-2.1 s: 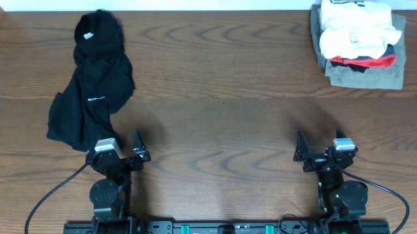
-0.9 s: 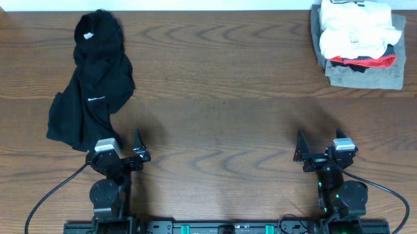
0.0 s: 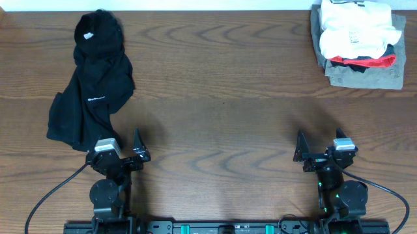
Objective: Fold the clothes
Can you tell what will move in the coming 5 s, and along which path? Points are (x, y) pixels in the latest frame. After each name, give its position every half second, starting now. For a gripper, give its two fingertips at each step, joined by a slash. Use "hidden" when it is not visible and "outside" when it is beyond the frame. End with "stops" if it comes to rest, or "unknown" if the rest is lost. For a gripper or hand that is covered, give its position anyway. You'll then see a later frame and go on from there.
black shirt with white logo: (93, 86) (93, 86) (93, 86) (93, 86) (93, 86) (93, 86) (93, 86) (94, 86) (94, 86) (104, 87) (117, 88)
robot's left gripper: (104, 136)/(136, 129) (104, 136)/(136, 129) (106, 138)/(138, 131) (97, 115)/(132, 106) (112, 86)/(145, 81) (112, 81)/(137, 77) (112, 83)/(130, 80) (122, 82)/(124, 82) (118, 59)/(118, 59) (168, 46)/(169, 46) (143, 52)/(158, 47)
robot's right gripper: (300, 131)/(335, 129) (301, 129)/(337, 126) (299, 125)/(335, 121) (288, 79)/(324, 70) (270, 57)/(298, 51) (264, 52)/(289, 45) (264, 55)/(289, 47) (265, 54)/(289, 46) (266, 54)/(289, 46) (267, 53)/(290, 46) (254, 52)/(278, 43)

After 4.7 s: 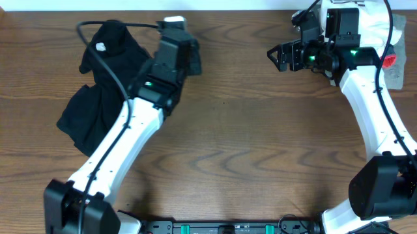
black shirt with white logo: (109, 88) (120, 89) (122, 89) (119, 89) (118, 90) (172, 88) (201, 87) (202, 88) (202, 88) (198, 86) (185, 86)
robot's left gripper: (185, 48)/(186, 48) (100, 63)/(123, 52) (78, 89)/(101, 75) (70, 98)/(92, 82) (62, 108)/(83, 91) (74, 114)/(93, 99) (120, 94)/(139, 85) (142, 61)/(163, 55) (161, 52)/(163, 51) (155, 35)/(156, 35) (140, 18)/(141, 18)
robot's right gripper: (269, 53)/(292, 47) (230, 61)/(252, 50) (168, 102)/(187, 88) (163, 104)/(179, 95) (168, 102)/(168, 102) (227, 63)/(227, 63) (241, 64)/(250, 63) (239, 67)/(252, 64) (239, 68)/(252, 65) (239, 66)/(252, 63) (221, 55)/(232, 52)

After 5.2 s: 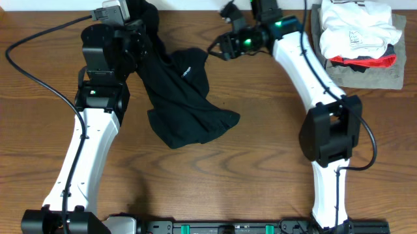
black shirt with white logo: (177, 86) (177, 86) (177, 87) (178, 87) (184, 81) (184, 74) (159, 79) (127, 80) (132, 79) stops
robot's left gripper: (142, 22)/(143, 22) (144, 23)/(145, 23) (144, 25)/(145, 24) (136, 32)/(136, 32) (143, 47)/(143, 47) (130, 21)/(131, 21) (99, 15)/(100, 15) (103, 13)/(103, 13) outside outside outside
robot's right gripper: (205, 51)/(215, 46) (165, 65)/(179, 56) (165, 71)/(170, 69) (199, 51)/(199, 51) (228, 33)/(228, 33) (236, 14)/(236, 14) outside (248, 25)/(259, 18) (194, 87)/(204, 76) (163, 113)/(172, 94) (145, 114)/(151, 99)

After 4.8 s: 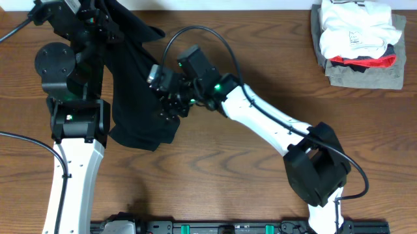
black shirt with white logo: (134, 79) (134, 80) (153, 58) (174, 56) (187, 70) (233, 75) (234, 75) (235, 75) (235, 76) (232, 77) (223, 80)
robot's left gripper: outside outside outside (58, 38)/(59, 37) (70, 46)/(72, 45) (82, 73)/(90, 68) (152, 77)/(161, 77) (207, 93)/(214, 97) (209, 92)/(218, 98) (215, 93)/(215, 93) (174, 66)/(175, 67)
robot's right gripper: (151, 115)/(160, 91) (164, 106)/(164, 106) (235, 25)/(235, 25) (251, 38)/(251, 38) (254, 34)/(254, 34) (262, 41)/(262, 41) (261, 45)/(261, 45) (270, 43)/(270, 43) (270, 44)/(270, 43) (269, 46)/(271, 45) (269, 63)/(274, 60)

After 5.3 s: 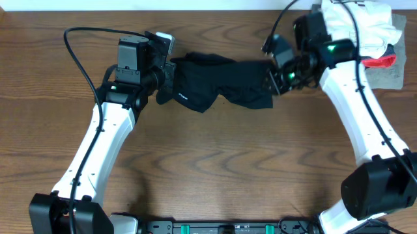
black shirt with white logo: (218, 81) (218, 81) (218, 81) (216, 81) (211, 84) (215, 93) (224, 103) (221, 102) stops
robot's left gripper: (170, 66)/(170, 66) (168, 65)/(168, 66) (168, 66)/(168, 67) (167, 66)/(168, 66) (142, 60)/(143, 60) (114, 81)/(115, 81) (120, 86)/(121, 86) (136, 84)/(137, 84) (131, 77)/(150, 75) (137, 96)/(156, 95) (143, 94)/(154, 93)
robot's right gripper: (261, 89)/(269, 85) (257, 92)/(266, 87) (255, 90)/(264, 86) (259, 91)/(259, 91) (276, 65)/(276, 65) (331, 64)/(331, 64) (332, 69)/(332, 69) (307, 71)/(307, 71) (302, 68)/(302, 68) stops

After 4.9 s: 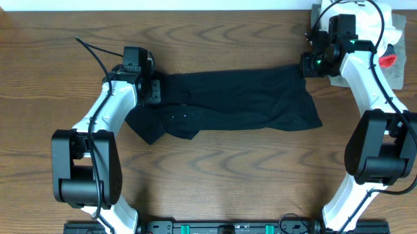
black shirt with white logo: (218, 102) (218, 102) (218, 102) (218, 103) (218, 103) (218, 103) (218, 103) (218, 103) (218, 101) (213, 88) (195, 62)
robot's left gripper: (143, 96)/(154, 95) (144, 96)/(156, 95) (150, 96)/(150, 96) (143, 73)/(143, 73) (144, 80)/(144, 80) (143, 87)/(155, 86) (142, 91)/(156, 90) (149, 91)/(153, 91) (144, 77)/(145, 77) (116, 47)/(117, 47) (67, 9)/(67, 9)
robot's right gripper: (301, 68)/(301, 68) (301, 68)/(301, 68) (301, 69)/(301, 69) (301, 69)/(301, 69) (300, 69)/(300, 69) (300, 69)/(300, 69) (300, 69)/(300, 69) (300, 69)/(300, 69) (299, 67)/(299, 67) (309, 39)/(309, 39) (333, 13)/(333, 13)

